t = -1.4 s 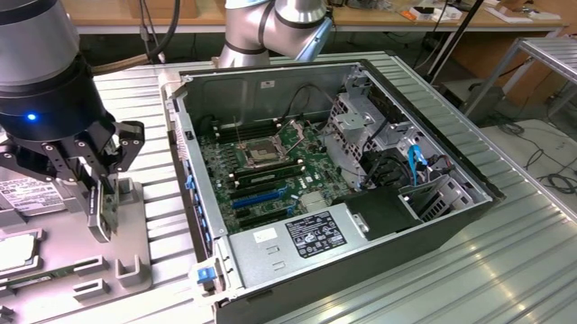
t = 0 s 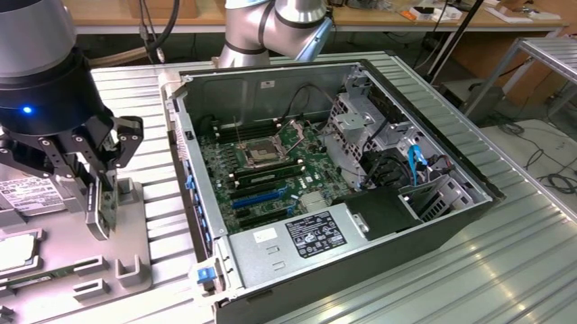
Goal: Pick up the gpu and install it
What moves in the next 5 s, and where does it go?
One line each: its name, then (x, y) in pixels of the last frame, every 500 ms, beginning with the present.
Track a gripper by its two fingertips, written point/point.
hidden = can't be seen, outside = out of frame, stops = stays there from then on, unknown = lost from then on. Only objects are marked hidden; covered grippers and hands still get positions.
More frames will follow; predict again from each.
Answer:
graphics card: (102, 194) (101, 193) (101, 192) (100, 191) (100, 190) (98, 188) (97, 186) (96, 185) (95, 183) (93, 180) (92, 177)
gripper: (108, 185)/(91, 187) (107, 184)/(91, 187) (107, 183)/(90, 186) (107, 182)/(90, 185) (106, 181)/(89, 184) (106, 180)/(89, 183) (105, 179)/(88, 182) (103, 175)/(86, 178) (101, 172)/(84, 174) (100, 168)/(82, 171) (98, 164)/(80, 166)

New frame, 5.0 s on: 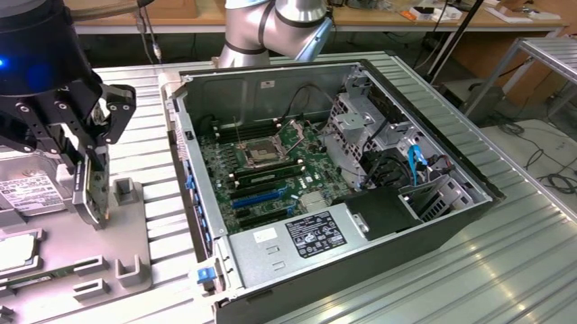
graphics card: (92, 177) (91, 175) (90, 173) (89, 171) (87, 167) (86, 165) (84, 161) (81, 156) (78, 151) (81, 151) (83, 150)
gripper: (98, 164)/(80, 166) (97, 162)/(78, 164) (96, 159)/(77, 161) (95, 157)/(76, 160) (93, 154)/(74, 156) (92, 151)/(72, 153) (90, 147)/(70, 149) (87, 141)/(67, 144) (84, 135)/(64, 137) (84, 134)/(63, 136) (89, 133)/(68, 135)

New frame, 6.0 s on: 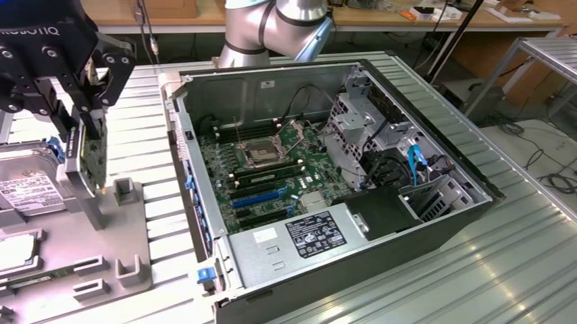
graphics card: (87, 148) (91, 148) (94, 147) (97, 147) (101, 146) (104, 146) (107, 145) (110, 144) (114, 144) (117, 143) (121, 142)
gripper: (94, 132)/(74, 134) (99, 132)/(79, 134) (102, 131)/(82, 133) (106, 131)/(86, 133) (107, 131)/(88, 133) (110, 130)/(91, 132) (115, 130)/(95, 132) (118, 129)/(98, 131) (121, 129)/(102, 131) (125, 128)/(106, 130) (128, 128)/(110, 130)

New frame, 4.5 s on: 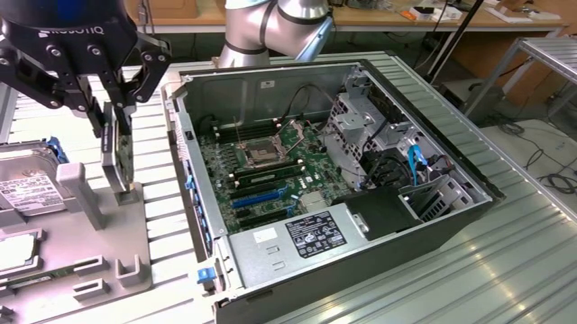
graphics card: (117, 143) (121, 142) (124, 141) (127, 141) (131, 140) (137, 138) (140, 138) (144, 137) (149, 137) (155, 135) (160, 134)
gripper: (125, 128)/(106, 130) (128, 128)/(110, 130) (132, 127)/(113, 129) (134, 127)/(116, 129) (140, 126)/(121, 128) (144, 126)/(126, 127) (148, 125)/(130, 127) (151, 125)/(133, 126) (157, 124)/(140, 126) (162, 123)/(145, 125) (168, 122)/(150, 124)

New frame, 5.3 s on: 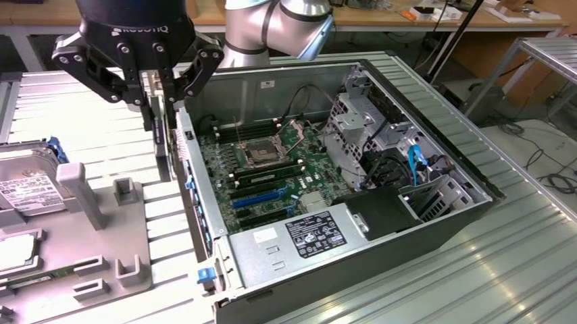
graphics card: (162, 134) (167, 133) (173, 132) (178, 131) (184, 130) (191, 129) (200, 128) (206, 127) (213, 126) (222, 124) (231, 123)
gripper: (170, 122)/(153, 124) (175, 121)/(158, 123) (181, 121)/(164, 122) (187, 120)/(170, 121) (193, 119)/(177, 121) (199, 118)/(183, 120) (207, 117)/(191, 119) (212, 116)/(197, 118) (218, 116)/(203, 117) (225, 115)/(209, 116) (234, 113)/(219, 115)

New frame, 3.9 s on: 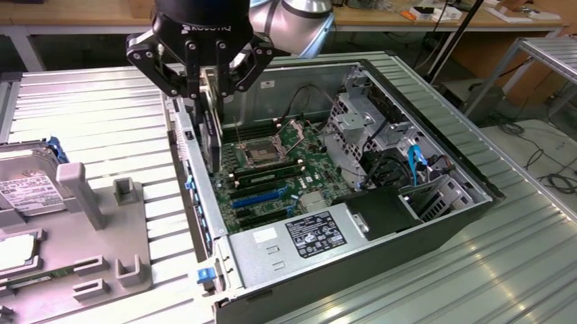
graphics card: (211, 126) (220, 125) (229, 123) (239, 121) (253, 119) (274, 116) (293, 113) (323, 109) stops
gripper: (216, 116)/(201, 117) (224, 115)/(209, 116) (231, 114)/(216, 115) (244, 112)/(230, 113) (263, 109)/(249, 111) (278, 107)/(265, 108) (301, 104)/(289, 105) (331, 100)/(320, 101) stops

